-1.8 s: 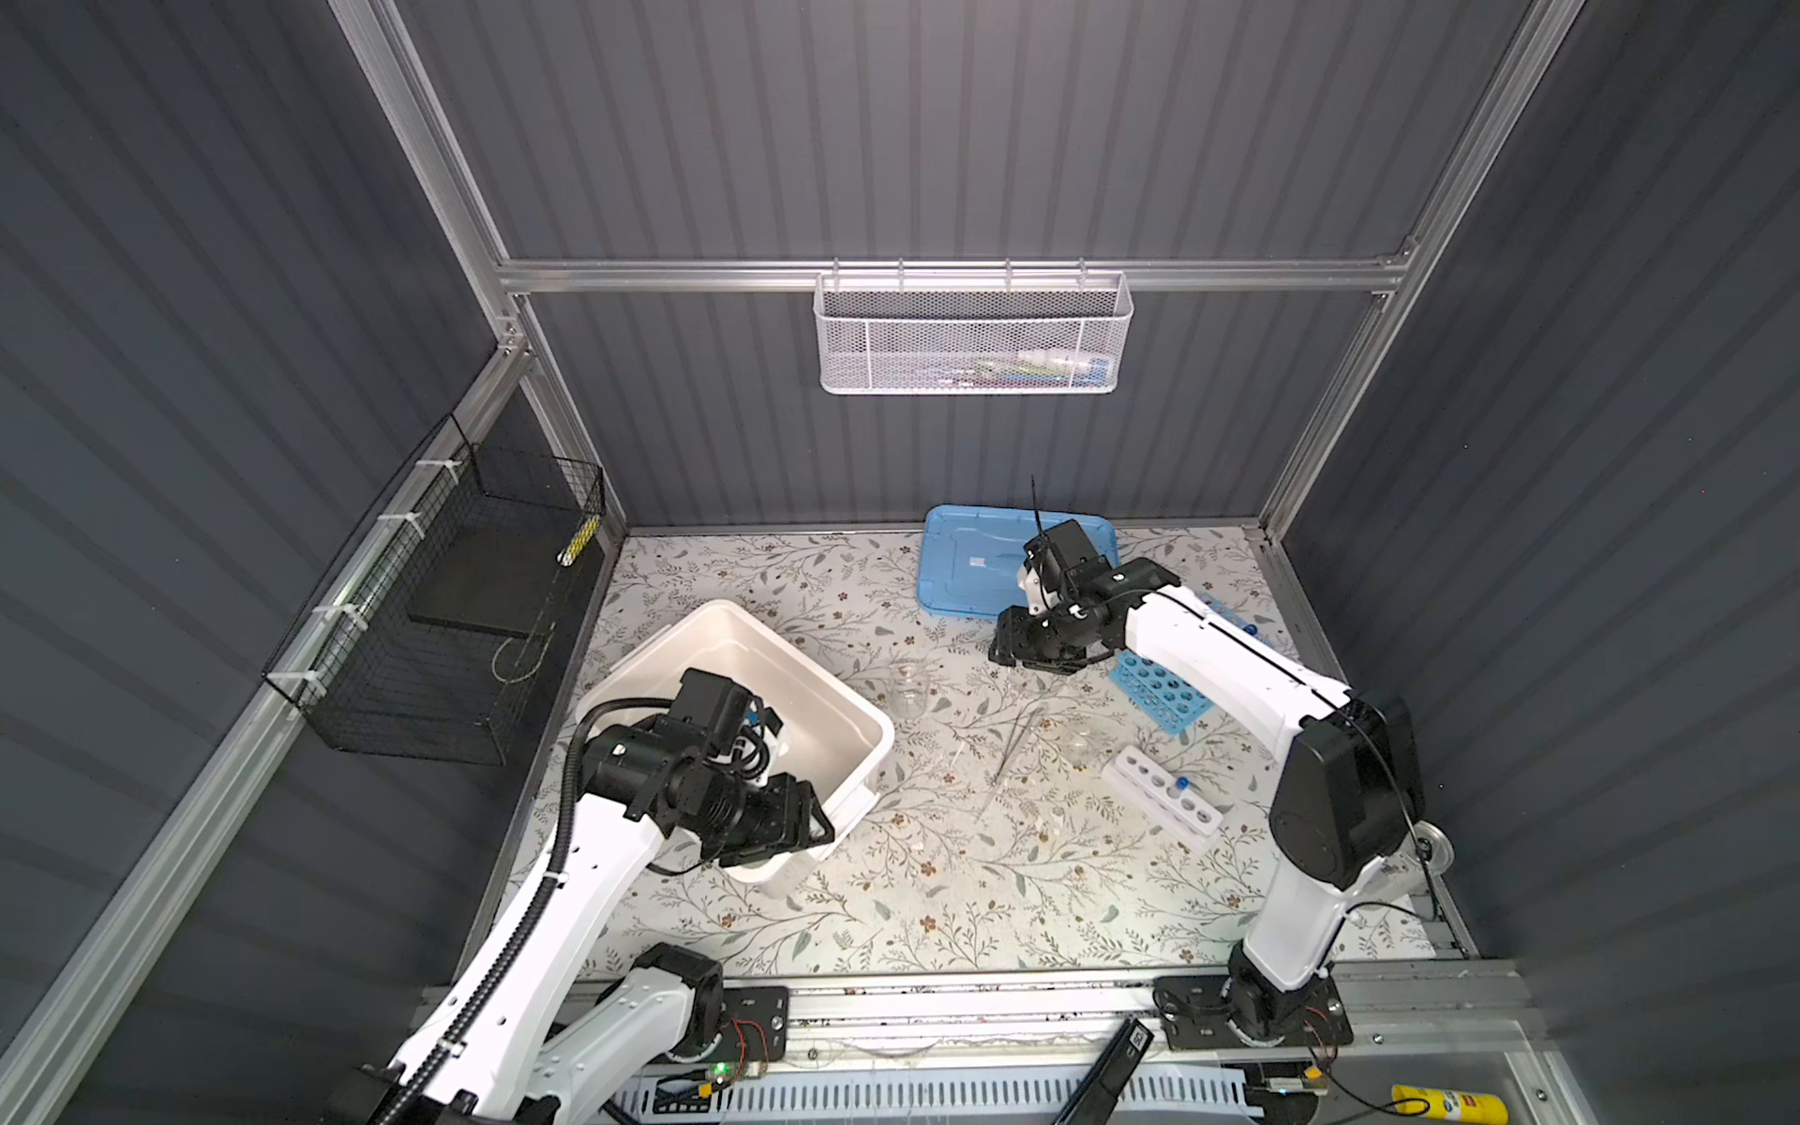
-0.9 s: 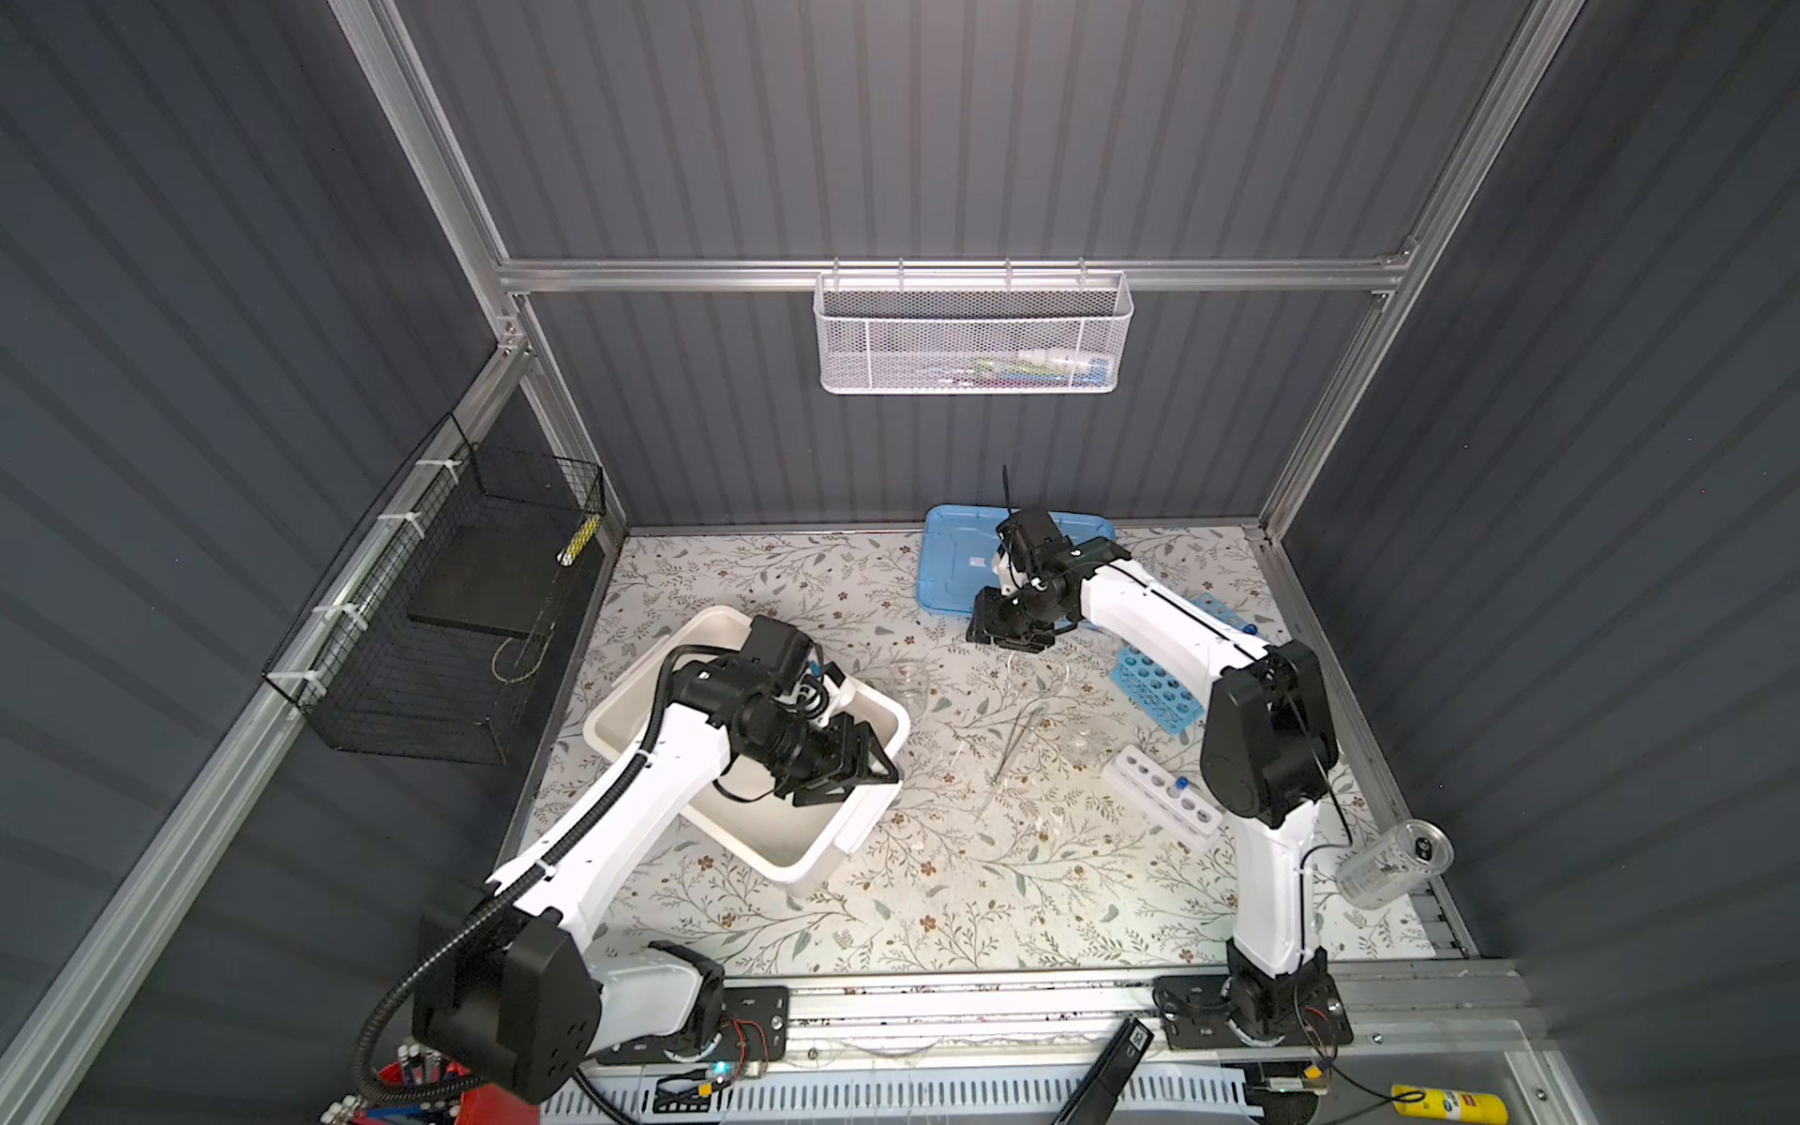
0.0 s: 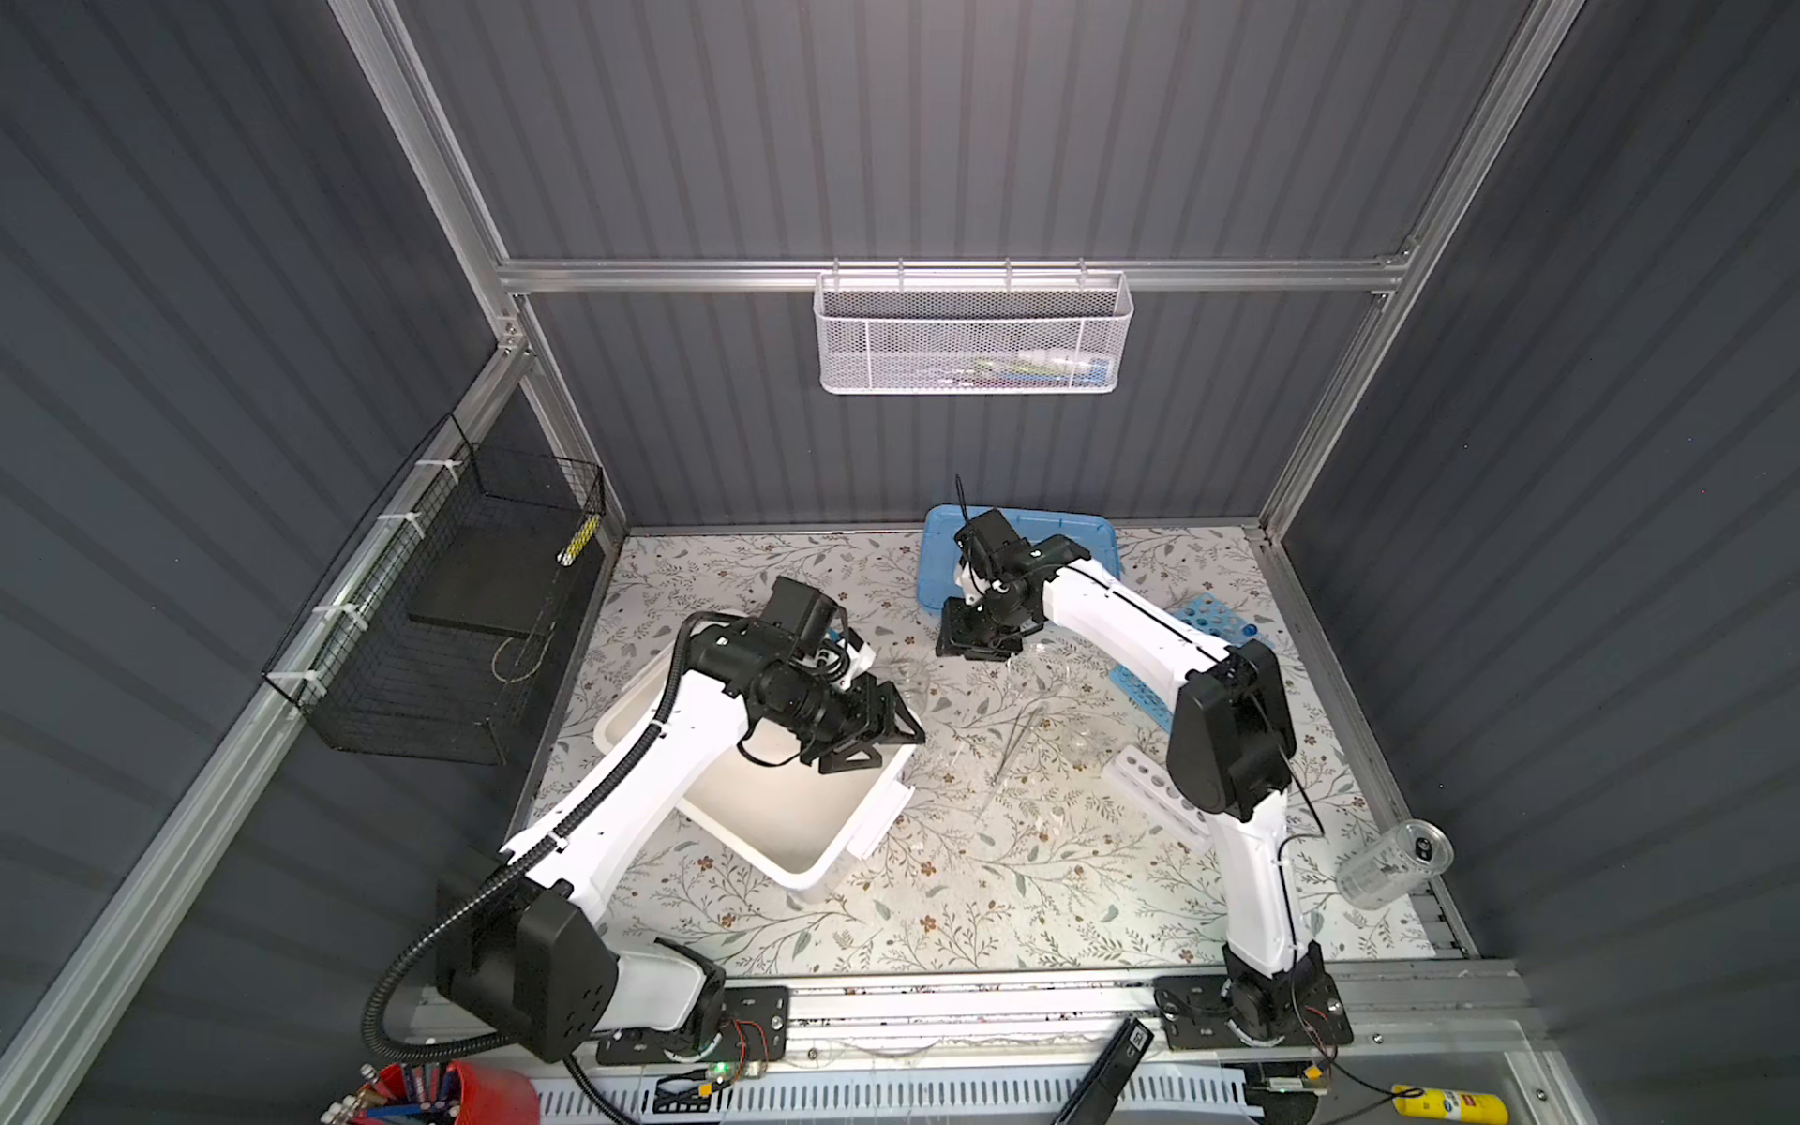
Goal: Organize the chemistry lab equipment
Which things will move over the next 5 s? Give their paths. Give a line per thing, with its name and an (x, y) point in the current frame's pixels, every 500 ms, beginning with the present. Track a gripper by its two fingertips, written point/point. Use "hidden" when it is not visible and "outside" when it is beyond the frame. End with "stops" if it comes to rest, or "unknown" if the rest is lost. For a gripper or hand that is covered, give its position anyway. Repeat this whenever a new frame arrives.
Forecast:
white plastic bin: (757, 751) (757, 751) (757, 751) (757, 751) (757, 751) (762, 752) (780, 755) (800, 755) (819, 751) stops
small clear glass beaker: (945, 681) (945, 681) (945, 681) (945, 681) (945, 681) (956, 669) (991, 636) (1021, 606) (1030, 597) (1002, 601) (927, 630)
robot's left gripper: (884, 761)/(924, 740) (873, 764)/(914, 745) (867, 768)/(909, 749) (867, 769)/(909, 751) (866, 778)/(907, 760) (877, 775)/(916, 757) (917, 776)/(956, 759) (961, 717)/(998, 699) (968, 690)/(1014, 672) (844, 646)/(896, 620) (720, 655)/(782, 628)
robot's right gripper: (936, 653)/(964, 656) (917, 669)/(944, 670) (920, 674)/(943, 673) (917, 682)/(936, 681) (925, 690)/(932, 689) (944, 684)/(949, 683) (1001, 624)/(1006, 624) (1046, 608)/(1051, 609) (1056, 596)/(1062, 597) (1038, 581)/(1044, 581) (945, 630)/(951, 630)

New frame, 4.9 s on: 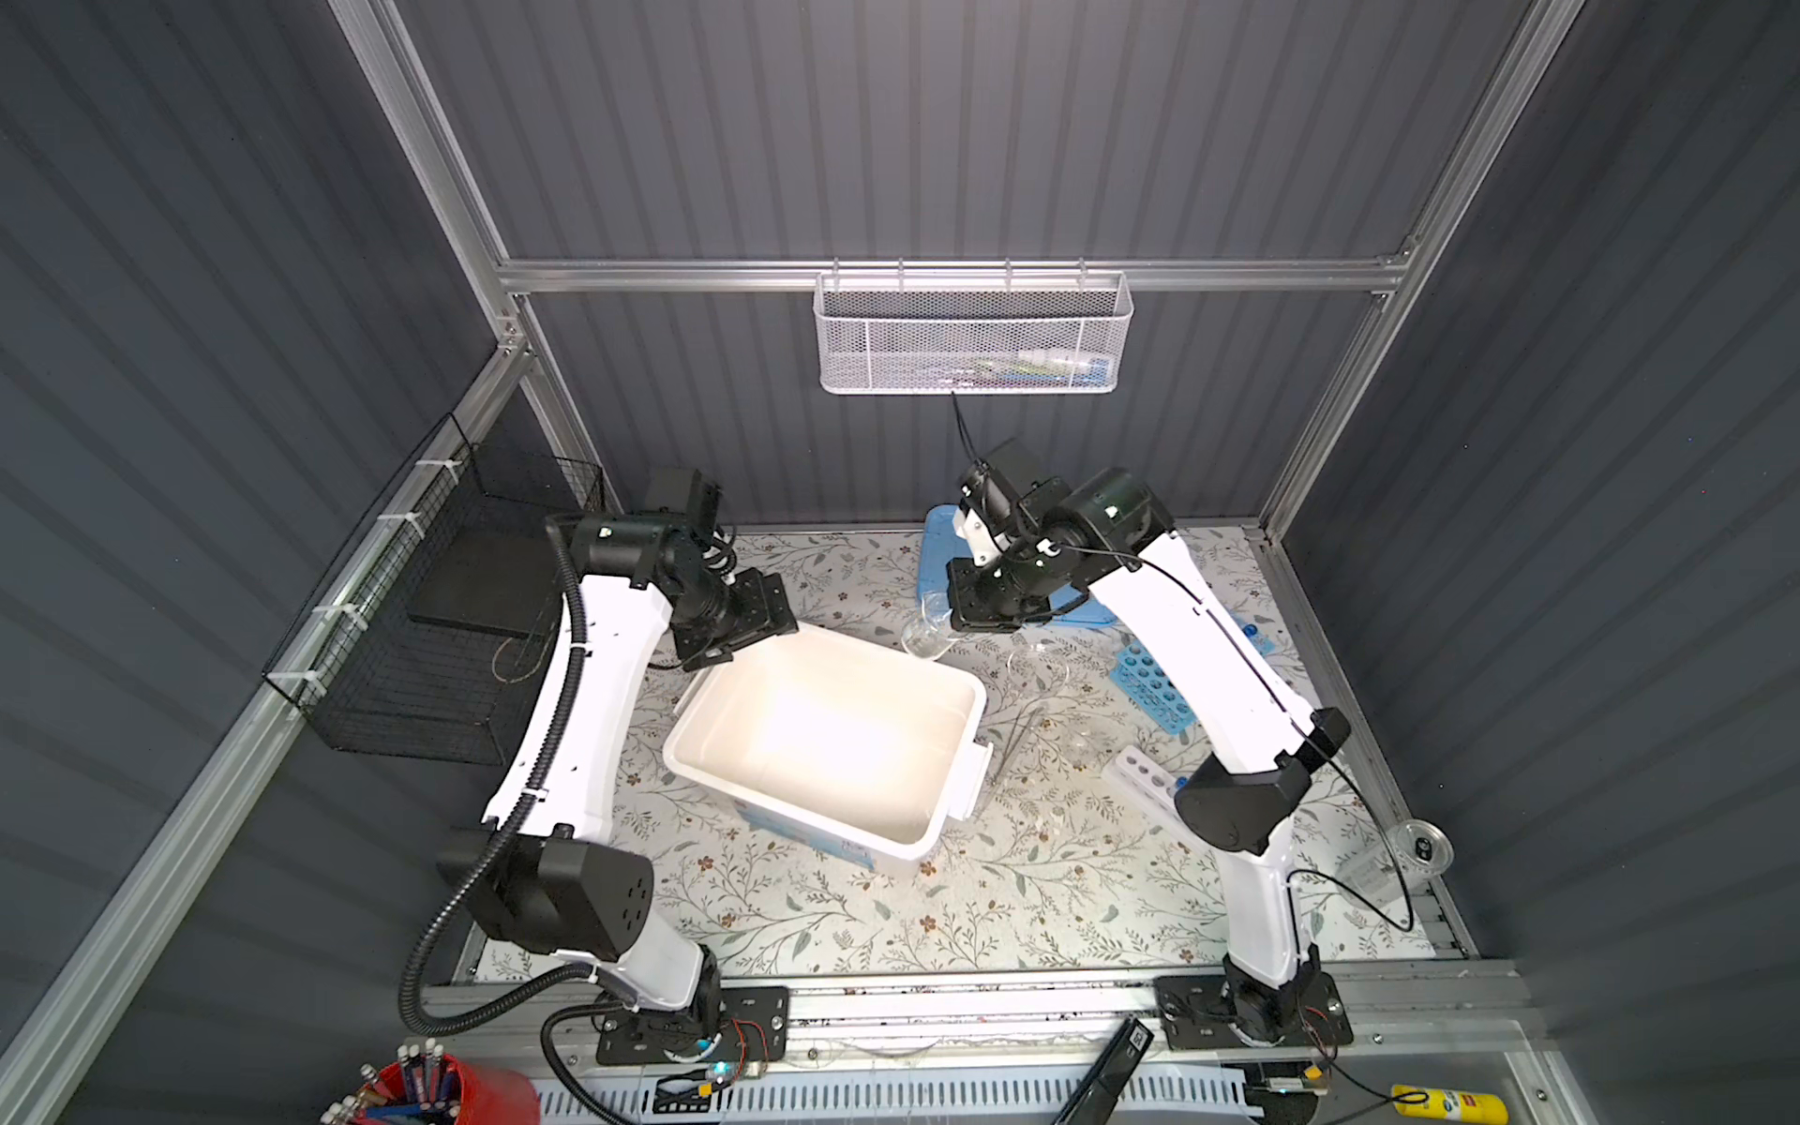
small clear glass beaker: (931, 624) (903, 669) (897, 730) (898, 749) (899, 755) (876, 735) (845, 724) (830, 749) (835, 770) (843, 782) (854, 775)
robot's left gripper: (733, 654)/(795, 628) (693, 663)/(756, 637) (708, 689)/(766, 666) (721, 733)/(774, 709) (704, 712)/(771, 683) (683, 647)/(750, 614) (673, 642)/(738, 608) (655, 653)/(720, 614) (636, 660)/(703, 616) stops
robot's right gripper: (954, 624)/(960, 624) (919, 666)/(925, 665) (918, 723)/(924, 722) (923, 743)/(929, 742) (916, 738)/(922, 737) (898, 727)/(903, 725) (865, 710)/(870, 708) (844, 731)/(849, 727) (838, 766)/(842, 762) (853, 761)/(856, 757) (865, 750)/(868, 746)

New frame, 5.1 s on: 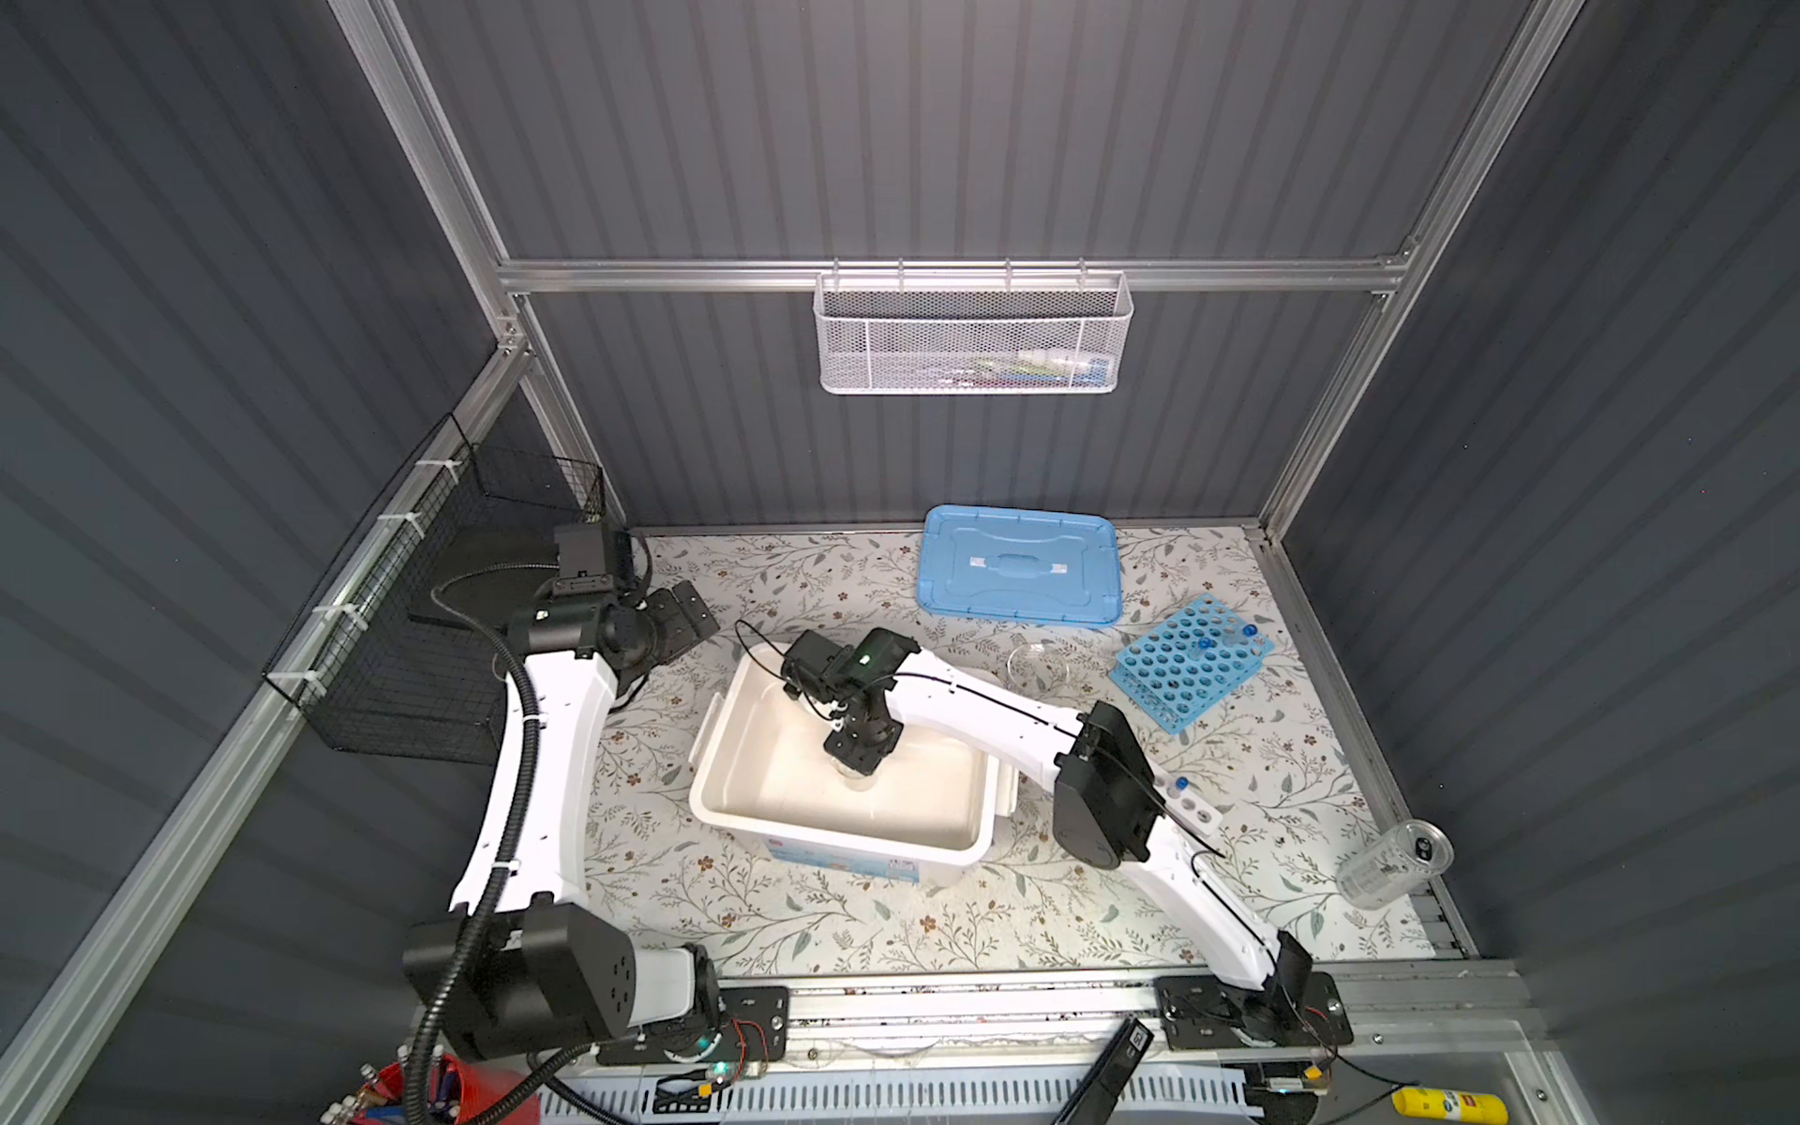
robot's left gripper: (634, 665)/(701, 620) (635, 663)/(702, 619) (637, 663)/(703, 619) (643, 674)/(708, 630) (645, 672)/(710, 629) (646, 682)/(711, 638) (678, 747)/(737, 700) (689, 798)/(749, 752) (703, 840)/(752, 794) (723, 836)/(761, 797) (726, 821)/(759, 796)
robot's right gripper: (865, 750)/(868, 746) (865, 750)/(868, 745) (861, 757)/(871, 740) (861, 753)/(876, 730) (859, 725)/(876, 700) (862, 666)/(886, 640) (956, 601)/(986, 586) (1008, 611)/(1038, 601) (1018, 606)/(1048, 597) (1032, 624)/(1058, 618) (1047, 659)/(1071, 656)

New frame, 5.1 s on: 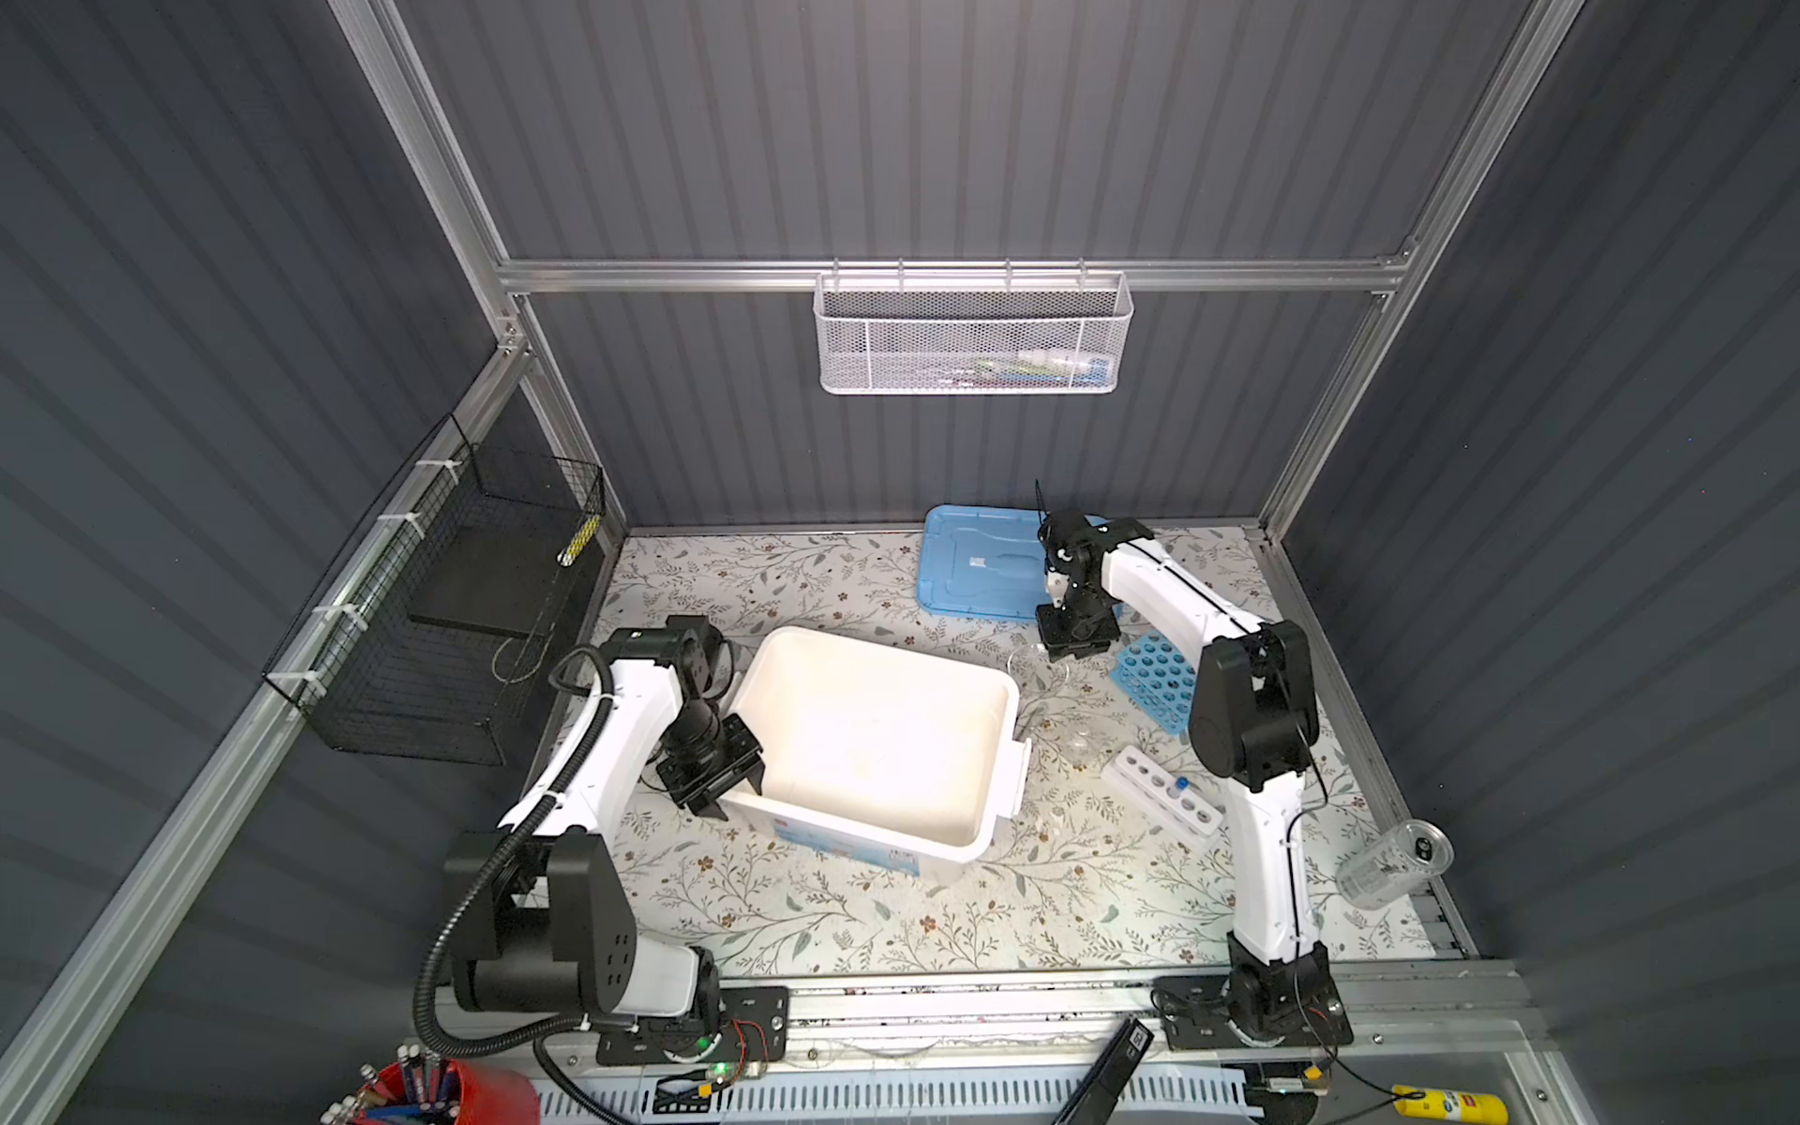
small clear glass beaker: (869, 757) (875, 748) (875, 740) (875, 733) (878, 733) (886, 736) (894, 739) (903, 742) stops
clear round glass dish: (1049, 669) (1049, 669) (1049, 669) (1049, 669) (1049, 669) (1047, 643) (1044, 602) (1042, 562) (997, 545) (935, 583) (870, 639)
robot's left gripper: (728, 816)/(758, 794) (727, 799)/(753, 783) (724, 780)/(748, 767) (725, 744)/(748, 735) (730, 732)/(748, 727) (747, 724)/(765, 720) (752, 713)/(786, 708) (747, 699)/(796, 690) (746, 640)/(803, 627) (732, 654)/(792, 637) (695, 675)/(764, 654)
robot's right gripper: (1051, 659)/(1075, 656) (1054, 674)/(1074, 672) (1054, 667)/(1070, 665) (1055, 674)/(1064, 673) (1061, 673)/(1063, 673) (1062, 671)/(1064, 671) (1062, 662)/(1063, 661) (1064, 594)/(1066, 594) (1023, 551)/(1025, 551) (962, 581)/(964, 581) (903, 627)/(905, 626)

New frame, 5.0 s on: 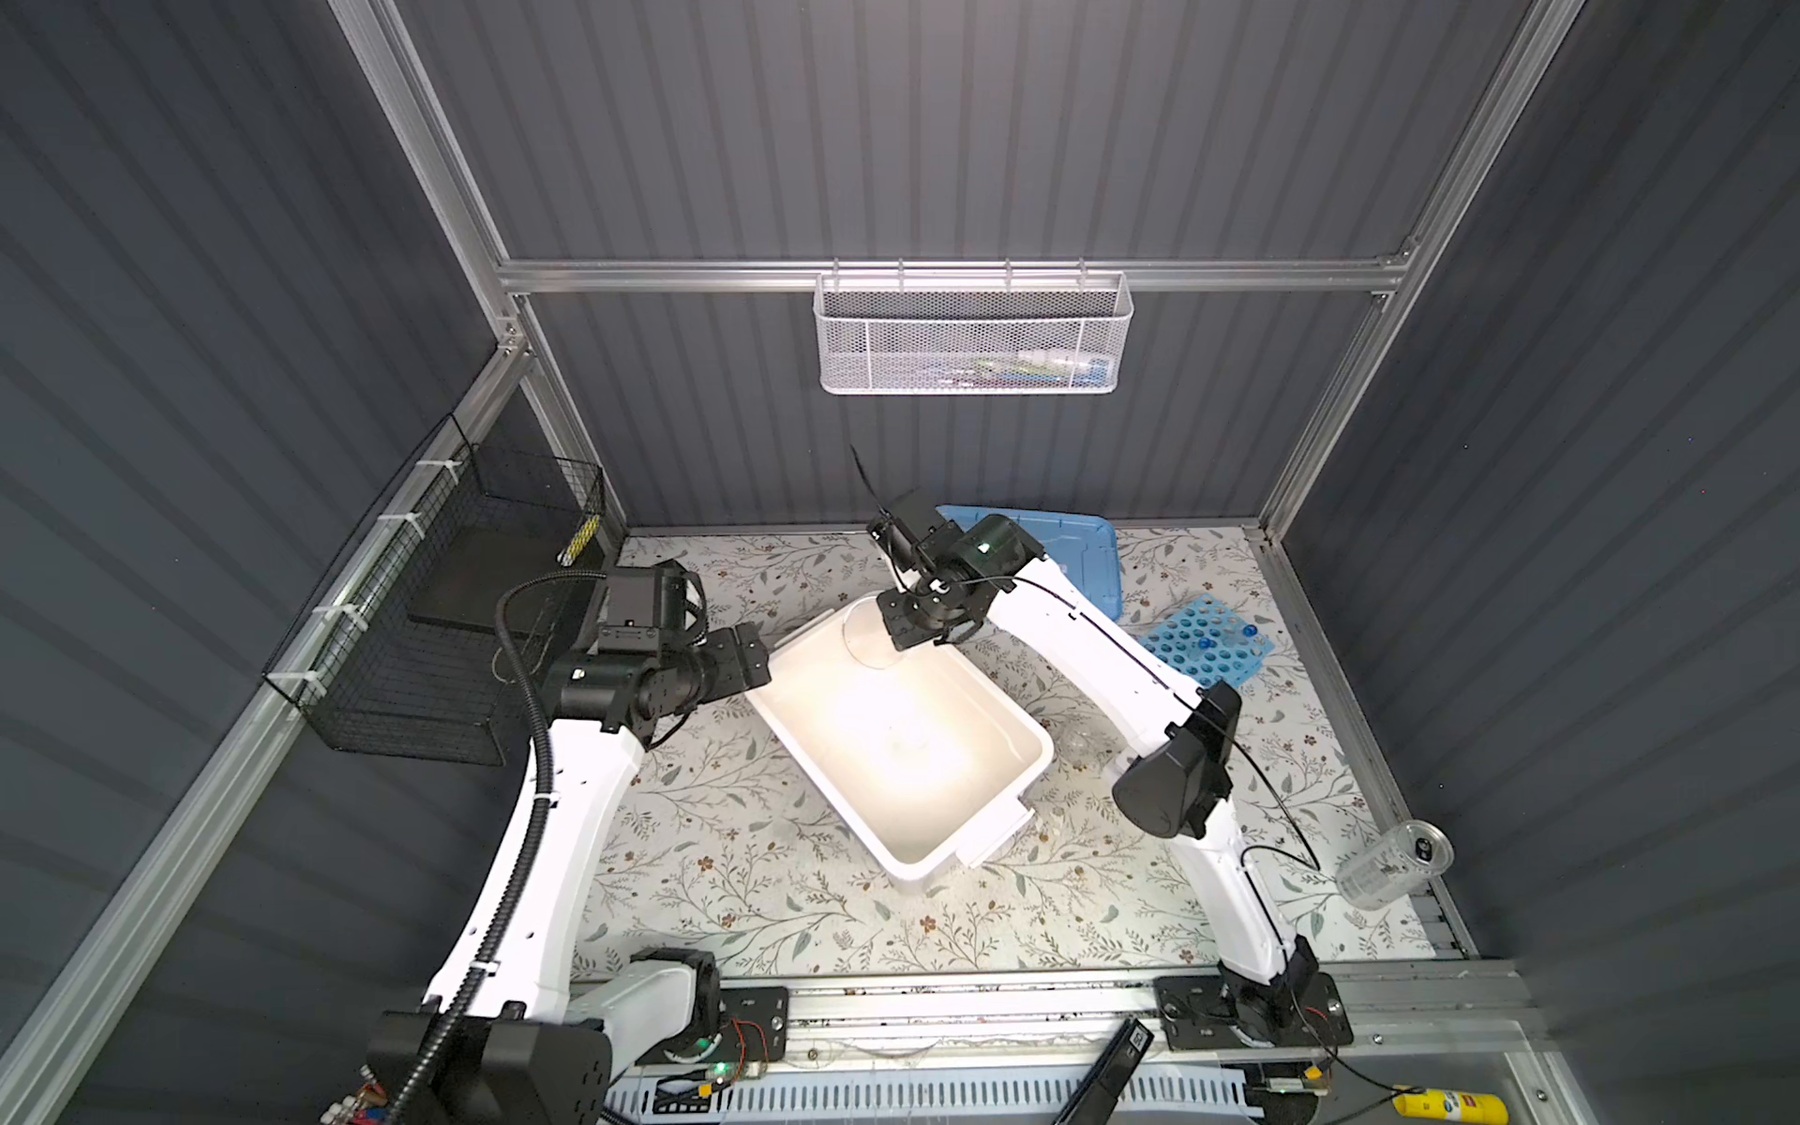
clear round glass dish: (872, 636) (851, 672) (851, 685) (854, 694) (860, 708) (865, 717) stops
robot's right gripper: (906, 624)/(908, 623) (895, 674)/(897, 673) (877, 664)/(879, 663) (876, 666)/(877, 665) (884, 686)/(886, 684) (892, 698)/(894, 697) (899, 695)/(901, 694) stops

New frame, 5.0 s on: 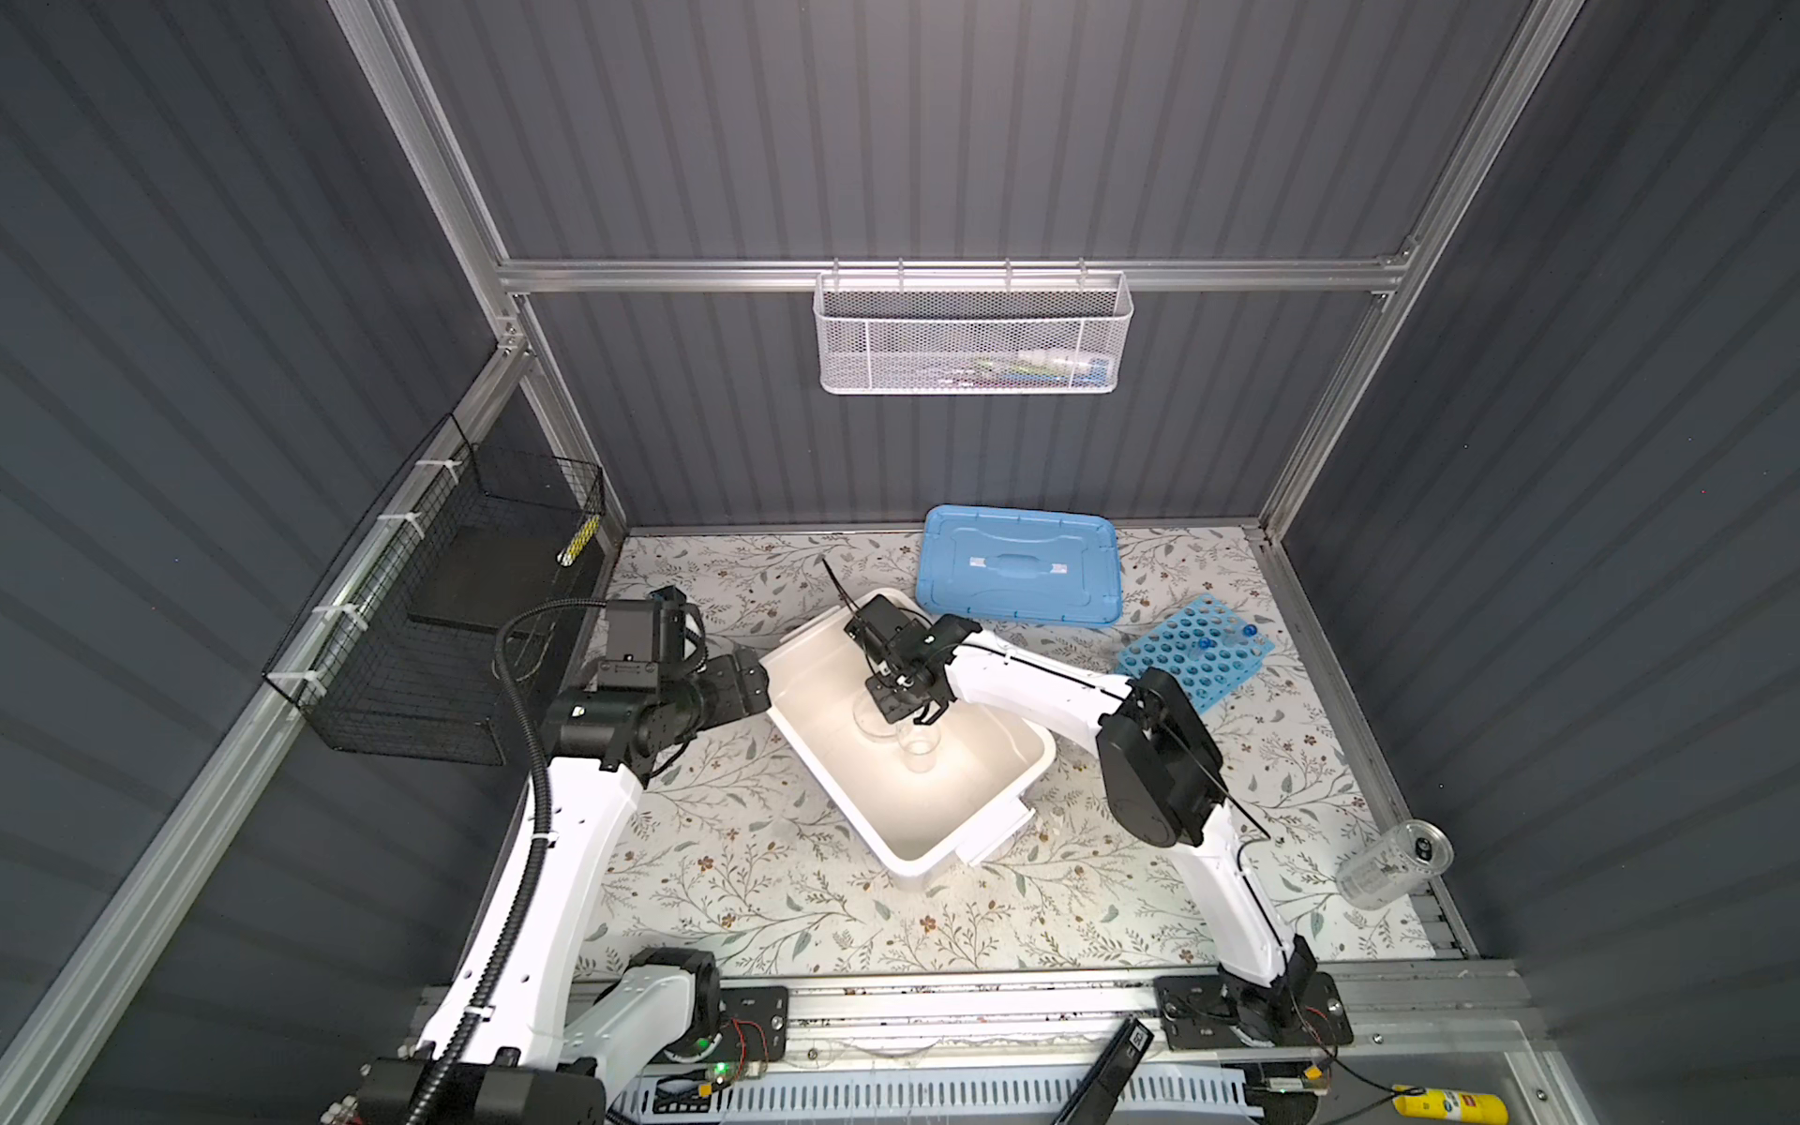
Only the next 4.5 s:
robot's left gripper: (697, 698)/(766, 677) (695, 695)/(765, 674) (696, 669)/(767, 647) (749, 620)/(819, 605) (844, 615)/(918, 611) (860, 617)/(932, 611) (834, 619)/(910, 609) (818, 633)/(894, 620) (792, 647)/(869, 632) (758, 656)/(836, 637)
robot's right gripper: (895, 693)/(909, 685) (895, 655)/(916, 643) (945, 609)/(972, 598) (1065, 669)/(1092, 666) (1083, 716)/(1107, 714) (1094, 737)/(1115, 735) (1089, 732)/(1109, 730) (1089, 731)/(1107, 728) (1091, 735)/(1093, 734) (1097, 715)/(1098, 714)

